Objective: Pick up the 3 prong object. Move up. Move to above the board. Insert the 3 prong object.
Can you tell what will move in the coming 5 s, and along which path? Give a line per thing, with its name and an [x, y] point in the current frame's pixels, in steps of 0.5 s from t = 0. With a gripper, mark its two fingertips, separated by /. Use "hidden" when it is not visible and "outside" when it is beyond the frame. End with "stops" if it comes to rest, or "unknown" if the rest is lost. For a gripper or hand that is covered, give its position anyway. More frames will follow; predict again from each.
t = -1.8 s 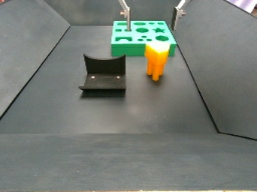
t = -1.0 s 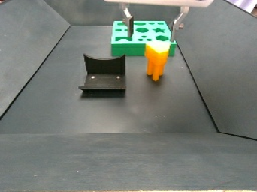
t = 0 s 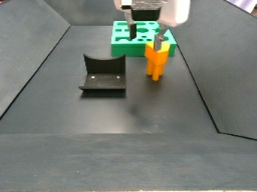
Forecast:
orange three-prong block: [157, 59] [156, 58] [156, 58] [156, 58] [156, 58] [156, 58] [155, 57] [155, 58] [156, 54] [155, 36] [153, 13]
gripper: [134, 39]/[155, 49] [140, 42]/[160, 51] [142, 34]/[163, 43] [146, 39]/[167, 48] [143, 44]/[164, 53] [143, 52]/[162, 62] [148, 55]/[157, 60] [148, 56]/[157, 61] [149, 53]/[158, 57] [149, 37]/[159, 41] [145, 12]/[156, 15]

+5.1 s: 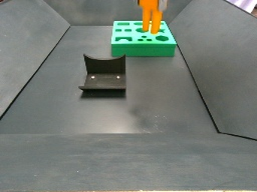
orange three-prong block: [153, 7] [151, 2] hidden hidden hidden hidden hidden hidden hidden [143, 1] [142, 4]
gripper: [144, 6]/[155, 10] outside outside outside outside outside outside outside outside outside outside

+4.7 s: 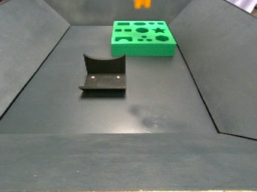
orange three-prong block: [143, 1] [141, 6] [140, 10] [139, 14] [142, 18] [144, 21] [147, 22] [146, 22] [144, 25] [144, 31] [139, 36]
gripper: outside outside [132, 4]/[143, 3] [133, 15]/[144, 14] [137, 17]/[148, 17] [138, 22]/[149, 22] [142, 23]/[153, 22] [140, 23]/[151, 22] [139, 24]/[149, 23] [138, 32]/[148, 31] [134, 38]/[144, 37]

